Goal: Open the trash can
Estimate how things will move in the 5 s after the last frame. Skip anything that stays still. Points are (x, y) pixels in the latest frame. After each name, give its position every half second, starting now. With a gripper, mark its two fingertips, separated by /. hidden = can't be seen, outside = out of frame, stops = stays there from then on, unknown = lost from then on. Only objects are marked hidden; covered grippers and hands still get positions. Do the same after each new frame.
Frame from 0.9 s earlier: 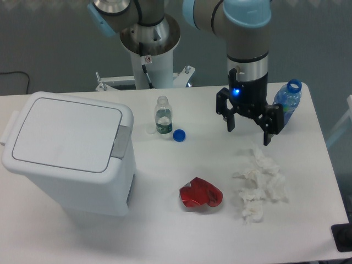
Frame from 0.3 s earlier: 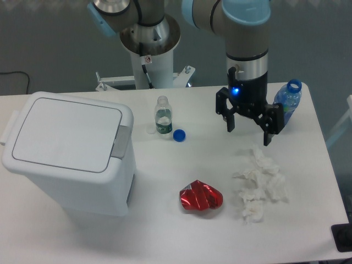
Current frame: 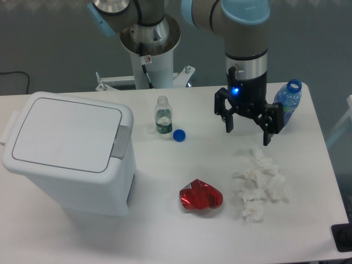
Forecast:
white trash can lid: (67, 135) (67, 135) (67, 135) (67, 135) (67, 135) (67, 135) (67, 135) (67, 135) (67, 135) (55, 127) (32, 113)
gripper: (267, 143)/(234, 131) (263, 143)/(225, 135) (245, 147)/(204, 144) (230, 147)/(187, 146) (208, 147)/(164, 146) (188, 148)/(146, 145) (177, 151)/(135, 146) (173, 152)/(133, 147) (169, 153)/(129, 148) stops

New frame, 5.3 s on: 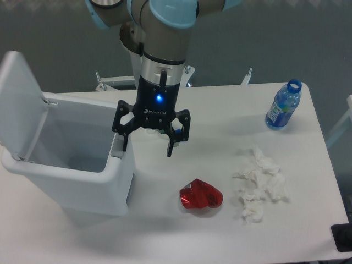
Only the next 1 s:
gripper: (168, 153)/(128, 148) (183, 150)/(141, 146) (207, 152)/(167, 144)

